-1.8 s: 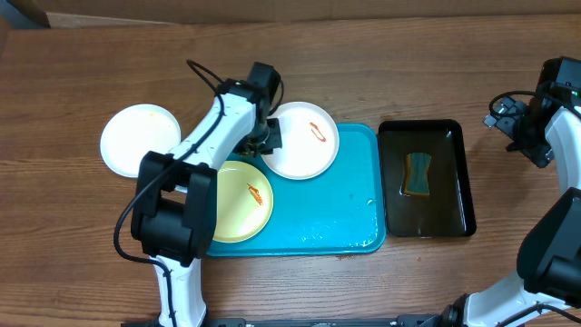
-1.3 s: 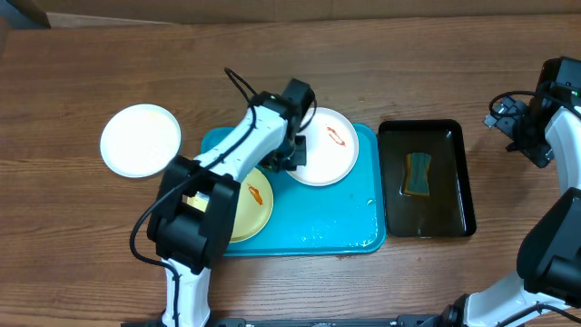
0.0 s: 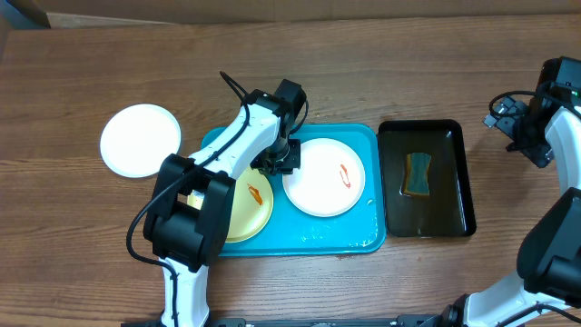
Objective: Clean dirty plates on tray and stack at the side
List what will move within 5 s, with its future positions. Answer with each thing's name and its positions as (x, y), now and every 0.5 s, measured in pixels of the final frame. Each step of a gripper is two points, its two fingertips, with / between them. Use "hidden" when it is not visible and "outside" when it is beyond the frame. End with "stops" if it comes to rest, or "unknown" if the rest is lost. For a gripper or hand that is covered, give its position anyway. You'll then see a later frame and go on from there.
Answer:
robot's left gripper: (276, 173)/(285, 173) (284, 170)/(290, 171) (286, 170)/(292, 170) (286, 170)/(293, 171) (286, 170)/(293, 171) (286, 171)/(293, 171) (285, 171)/(293, 171) (287, 167)/(295, 167) (288, 165)/(296, 166) (288, 163)/(298, 163) (292, 171)/(293, 171)
robot's right gripper: (495, 125)/(531, 154) (482, 116)/(515, 147) (419, 157)/(444, 170) (410, 184)/(433, 190) (400, 181)/(432, 189) (403, 172)/(425, 178) (408, 161)/(425, 166) (410, 170)/(426, 174) (418, 174)/(419, 175) (424, 161)/(424, 161) (427, 166)/(427, 166)

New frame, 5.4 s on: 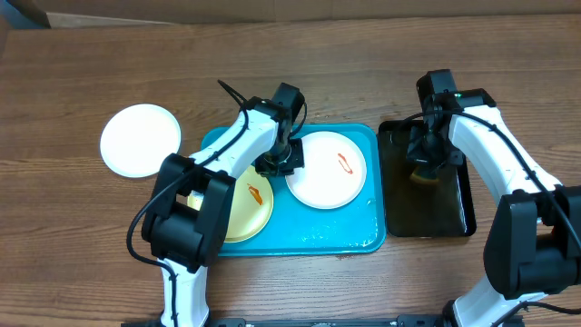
green and yellow sponge: (426, 165) (428, 168) (399, 164) (362, 159) (346, 159) (345, 164) (338, 171) (340, 162) (390, 157) (418, 166) (418, 166)
robot's right gripper: (429, 162)/(429, 162) (430, 163)/(430, 163) (378, 145)/(378, 145) (348, 139)/(348, 139) (348, 151)/(348, 151) (347, 158)/(348, 158) (333, 166)/(333, 166) (320, 164)/(320, 164) (403, 149)/(403, 149) (409, 165)/(425, 167) (419, 129)/(448, 136)

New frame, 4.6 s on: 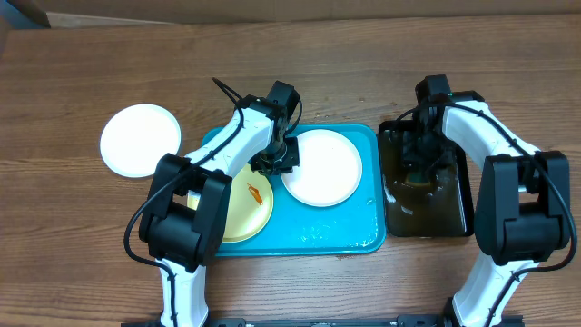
pale pink plate: (321, 168) (323, 168) (323, 167) (354, 145) hidden (423, 144) (426, 149) (364, 131) (223, 125) (130, 127) (134, 133)
robot's left gripper: (279, 172)/(286, 171) (284, 172)/(290, 172) (282, 162)/(283, 162) (299, 120)/(299, 120) (362, 125)/(362, 125) (409, 135)/(410, 135) (399, 140)/(399, 140) (328, 121)/(329, 121) (157, 118)/(157, 118) (87, 158)/(87, 158) (96, 161)/(115, 140)
robot's right gripper: (408, 165)/(427, 167) (433, 127)/(463, 137) (481, 122)/(518, 147) stops

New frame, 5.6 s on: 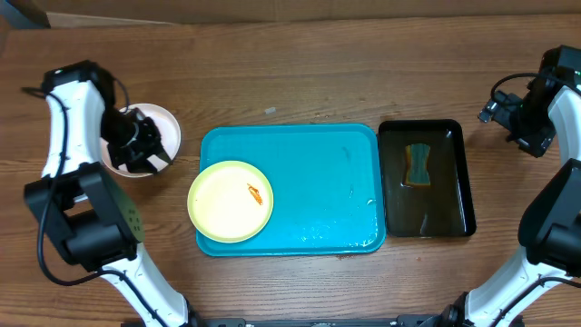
yellow plate: (231, 202) (231, 202) (235, 202) (240, 203) (242, 203) (243, 203) (243, 203) (243, 203) (257, 200) (276, 195) (281, 193)
green and yellow sponge: (418, 165) (418, 165) (418, 165) (418, 165) (418, 165) (418, 165) (418, 165) (418, 165) (428, 162) (445, 157) (448, 156)
teal tray: (290, 190) (290, 190) (290, 190) (290, 190) (290, 190) (290, 190) (290, 190) (290, 190) (303, 187) (321, 180) (325, 179)
black water basin: (427, 178) (427, 178) (427, 178) (427, 178) (427, 178) (427, 178) (427, 178) (427, 178) (438, 175) (456, 170) (459, 169)
robot's left gripper: (160, 171)/(172, 162) (182, 188)/(200, 182) (187, 197)/(201, 193) (212, 194)/(224, 191) (258, 191)/(270, 189) (250, 183)/(251, 182) (204, 202)/(209, 201) (191, 215)/(194, 214) (205, 214)/(208, 213) (233, 204)/(237, 202) (232, 201)/(238, 199)

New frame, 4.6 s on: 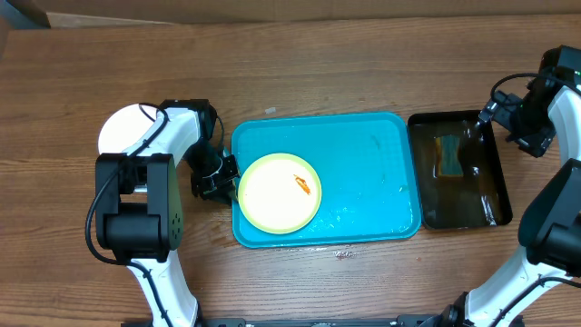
robot's left gripper: (233, 204)/(237, 202) (232, 201)/(238, 199) (221, 202)/(228, 199) (213, 193)/(222, 190) (214, 167)/(223, 164) (203, 172)/(225, 168) (216, 184)/(228, 181) (226, 182)/(237, 179) (222, 183)/(233, 181) (223, 185)/(231, 184) (227, 186)/(231, 186)

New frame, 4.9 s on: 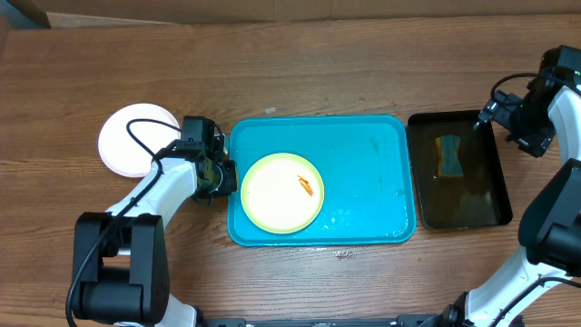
yellow plate: (282, 193) (270, 193) (257, 193) (248, 193) stops
teal tray: (320, 181) (307, 180) (294, 179) (285, 180) stops
robot's left gripper: (225, 186)/(231, 185) (226, 187)/(226, 187) (199, 189)/(202, 188) (194, 184)/(195, 184) (183, 194)/(201, 196) (193, 151)/(233, 150) (224, 151)/(259, 146) stops
robot's right gripper: (483, 121)/(520, 147) (483, 121)/(520, 147) (483, 121)/(520, 147) (483, 121)/(520, 147) (483, 121)/(520, 147) (483, 121)/(520, 147) (483, 121)/(520, 147) (514, 134)/(516, 136) (532, 149)/(532, 149) (505, 161)/(505, 161) (483, 159)/(483, 159)

